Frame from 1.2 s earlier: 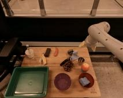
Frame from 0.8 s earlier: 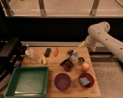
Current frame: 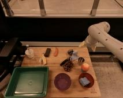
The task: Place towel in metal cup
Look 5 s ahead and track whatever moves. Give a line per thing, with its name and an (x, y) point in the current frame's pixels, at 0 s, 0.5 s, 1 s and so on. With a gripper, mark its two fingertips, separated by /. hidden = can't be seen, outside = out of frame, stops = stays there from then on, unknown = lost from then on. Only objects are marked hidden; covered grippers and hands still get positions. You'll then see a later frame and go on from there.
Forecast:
blue-grey towel: (74, 56) (74, 56) (74, 56) (74, 56) (74, 56) (74, 56) (74, 56) (74, 57) (76, 56) (79, 54) (86, 54)
robot's right gripper: (94, 51)/(80, 49) (94, 51)/(80, 49) (94, 51)/(80, 49) (91, 49)/(77, 48) (85, 51)/(73, 50) (82, 51)/(71, 51) (81, 52)/(71, 52) (79, 55)/(73, 54) (78, 53)/(77, 53) (81, 50)/(81, 50) (90, 51)/(89, 51)

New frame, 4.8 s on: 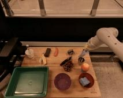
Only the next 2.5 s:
blue-grey towel: (84, 53) (89, 55) (85, 56) (81, 58) (80, 59) (80, 59)
robot's right gripper: (87, 50)/(86, 50) (92, 50)/(91, 50) (88, 52)/(87, 52) (85, 55)/(84, 55) (87, 58)/(80, 56) (89, 59)/(78, 55)

